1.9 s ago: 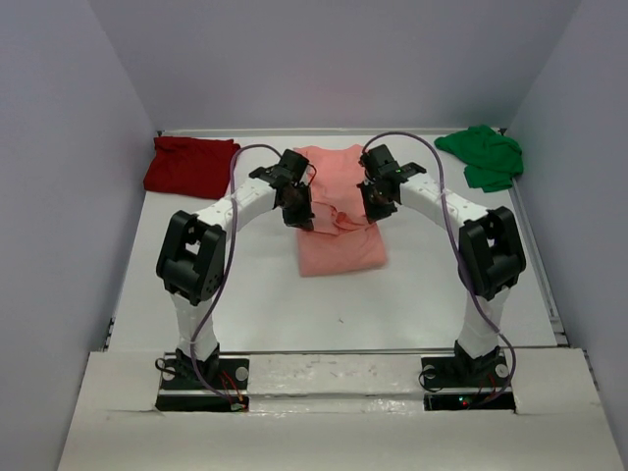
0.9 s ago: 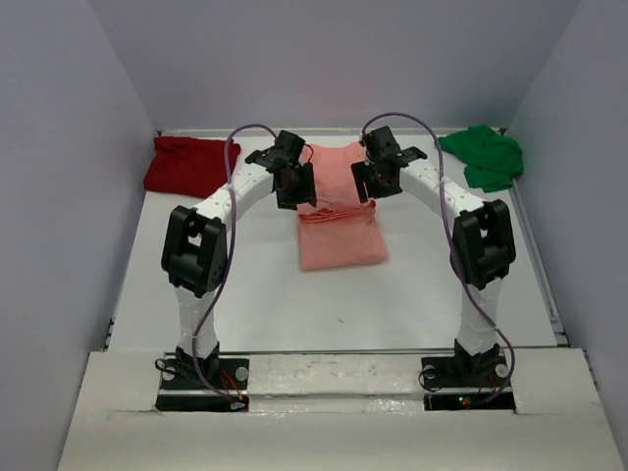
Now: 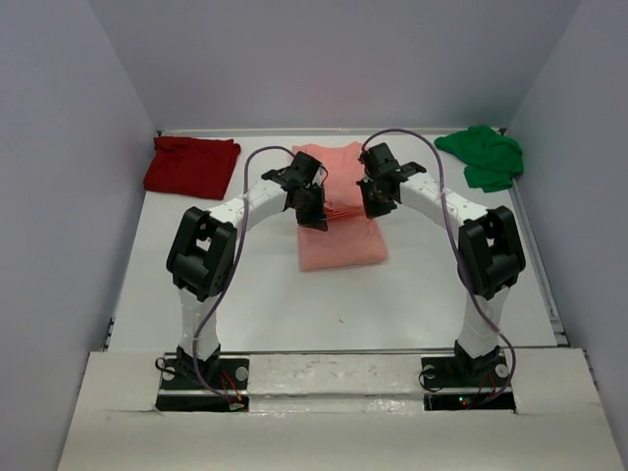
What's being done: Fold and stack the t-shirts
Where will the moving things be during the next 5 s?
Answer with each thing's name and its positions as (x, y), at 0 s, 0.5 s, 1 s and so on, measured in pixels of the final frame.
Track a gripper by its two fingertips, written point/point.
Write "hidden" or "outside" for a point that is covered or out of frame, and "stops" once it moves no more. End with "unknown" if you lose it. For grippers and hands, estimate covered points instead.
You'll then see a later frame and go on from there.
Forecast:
robot's left gripper: (326, 228)/(326, 228) (332, 222)/(332, 222) (329, 222)/(329, 222) (315, 211)/(315, 211) (310, 212)/(310, 212) (310, 214)/(310, 214) (309, 214)/(309, 214) (303, 212)/(303, 212) (299, 179)/(299, 179) (312, 194)/(312, 194) (314, 211)/(314, 211)
robot's right gripper: (371, 216)/(371, 216) (363, 215)/(363, 215) (359, 205)/(359, 205) (358, 203)/(358, 203) (365, 199)/(365, 199) (373, 198)/(373, 198) (371, 209)/(371, 209) (373, 208)/(373, 208) (373, 184)/(373, 184) (365, 206)/(365, 206) (364, 206)/(364, 206)

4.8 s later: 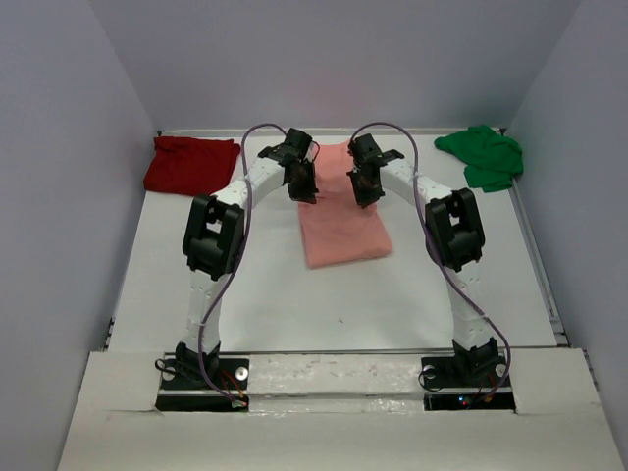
pink t-shirt: (339, 205) (339, 206) (341, 215) (343, 229) (344, 240) (344, 245) stops
robot's left gripper: (316, 202)/(316, 202) (311, 215)/(311, 215) (312, 221)/(312, 221) (318, 243)/(318, 243) (314, 251)/(314, 251) (309, 254)/(309, 254) (307, 257)/(307, 257) (295, 215)/(295, 215) (290, 303)/(306, 298) (294, 297)/(310, 292) (288, 314)/(306, 307)
robot's right gripper: (364, 205)/(364, 205) (364, 208)/(364, 208) (366, 224)/(366, 224) (368, 233)/(368, 233) (367, 249)/(367, 249) (368, 254)/(368, 254) (371, 257)/(371, 257) (366, 224)/(382, 220) (375, 299)/(400, 298) (375, 314)/(397, 317) (378, 316)/(402, 322)

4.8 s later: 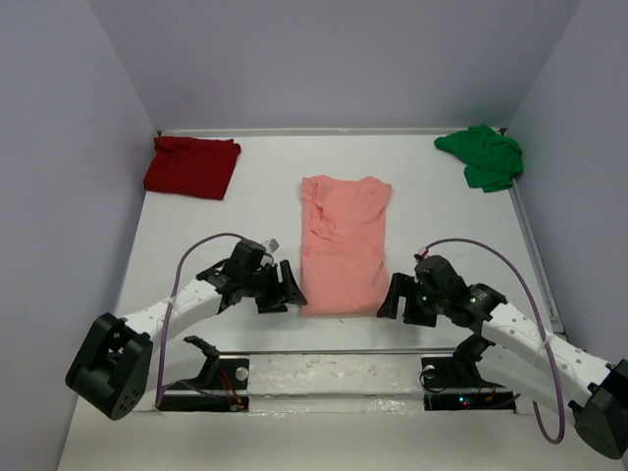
robot's left gripper: (288, 307)/(306, 301) (293, 312)/(310, 305) (296, 313)/(311, 306) (300, 313)/(314, 306) (301, 313)/(314, 306) (302, 313)/(314, 307) (305, 312)/(309, 310) (304, 314)/(304, 314) stops
robot's right gripper: (377, 316)/(400, 321) (373, 310)/(397, 318) (375, 303)/(399, 313) (370, 294)/(387, 302) (371, 295)/(389, 304) (378, 302)/(394, 311) (383, 308)/(383, 308) stops

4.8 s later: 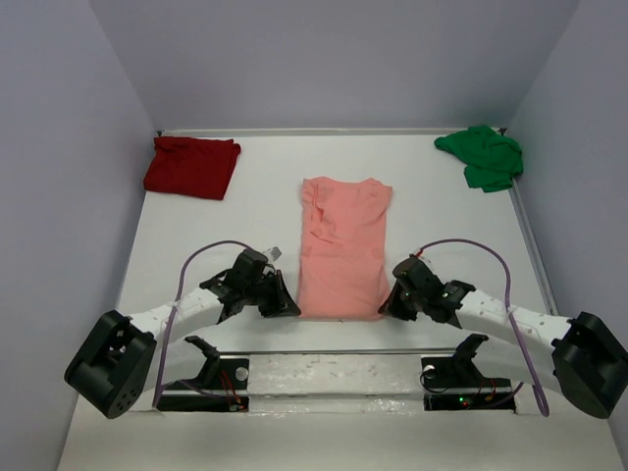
pink t-shirt: (344, 250) (345, 255) (345, 256) (345, 254) (345, 248) (346, 230) (346, 211) (346, 200) (344, 207) (341, 214) (339, 224)
robot's left gripper: (299, 311)/(299, 311) (305, 314)/(305, 314) (304, 316)/(304, 316) (303, 318)/(303, 318) (312, 290)/(312, 290) (316, 244)/(316, 244) (314, 206)/(314, 206) (314, 191)/(314, 191) (309, 190)/(309, 190) (317, 238)/(317, 238) (317, 281)/(317, 281)
robot's right gripper: (381, 310)/(381, 310) (385, 315)/(385, 315) (389, 318)/(389, 318) (391, 316)/(391, 316) (392, 292)/(392, 292) (402, 236)/(402, 236) (382, 198)/(382, 198) (382, 178)/(382, 178) (385, 174)/(385, 174) (384, 220)/(384, 220) (383, 256)/(383, 256)

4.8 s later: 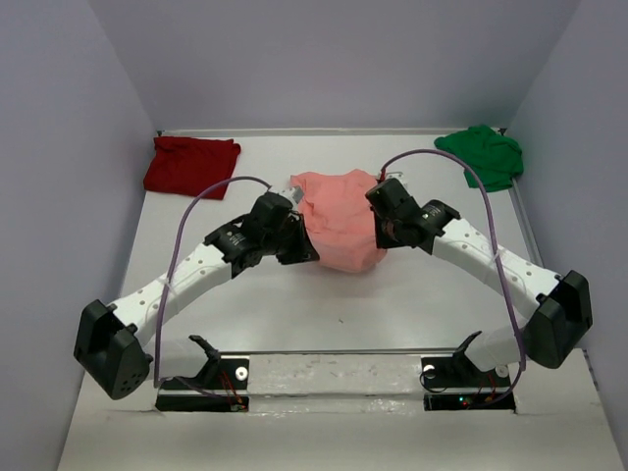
pink t-shirt: (339, 219) (338, 232) (337, 245) (333, 228) (329, 213) (319, 203) (314, 195) stops
robot's left gripper: (318, 256)/(318, 256) (313, 299)/(313, 299) (308, 246)/(308, 246) (295, 218)/(295, 218) (293, 211)/(293, 211) (270, 195)/(270, 195) (269, 193)/(276, 189) (266, 169)/(289, 164) (284, 199)/(284, 199) (290, 202)/(290, 202) (299, 204)/(299, 204)
robot's right gripper: (383, 238)/(383, 238) (380, 282)/(380, 282) (373, 223)/(373, 223) (366, 202)/(366, 202) (356, 177)/(356, 177) (344, 166)/(344, 166) (346, 183)/(348, 182) (348, 183)/(366, 175) (347, 182)/(367, 173) (349, 209)/(349, 209) (339, 209)/(339, 209)

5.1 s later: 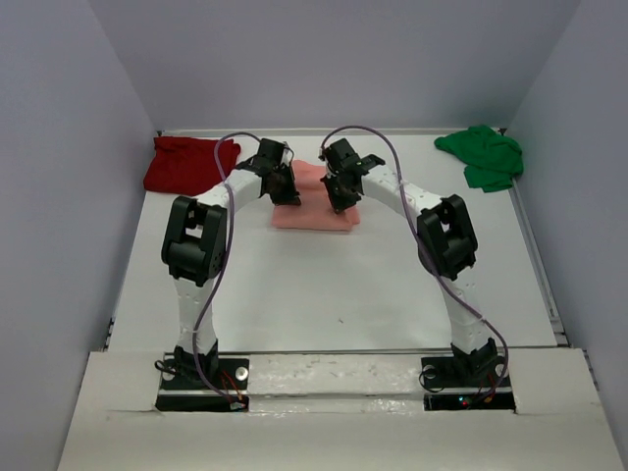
pink t-shirt: (316, 197) (318, 206) (329, 240) (328, 248) stops
robot's left gripper: (300, 202)/(300, 202) (300, 221)/(300, 221) (305, 260)/(305, 260) (312, 264)/(312, 264) (288, 221)/(288, 221) (294, 224)/(294, 224) (278, 223)/(287, 219) (286, 224)/(296, 220) (293, 219)/(301, 216) (298, 221)/(298, 221) (298, 220)/(298, 220)
robot's right gripper: (337, 211)/(337, 211) (341, 224)/(341, 224) (353, 262)/(353, 262) (357, 269)/(357, 269) (355, 247)/(376, 240) (362, 246)/(377, 243) (358, 247)/(373, 244) (358, 247)/(373, 244) (358, 247)/(373, 243) (361, 245)/(375, 243) (363, 249)/(378, 246)

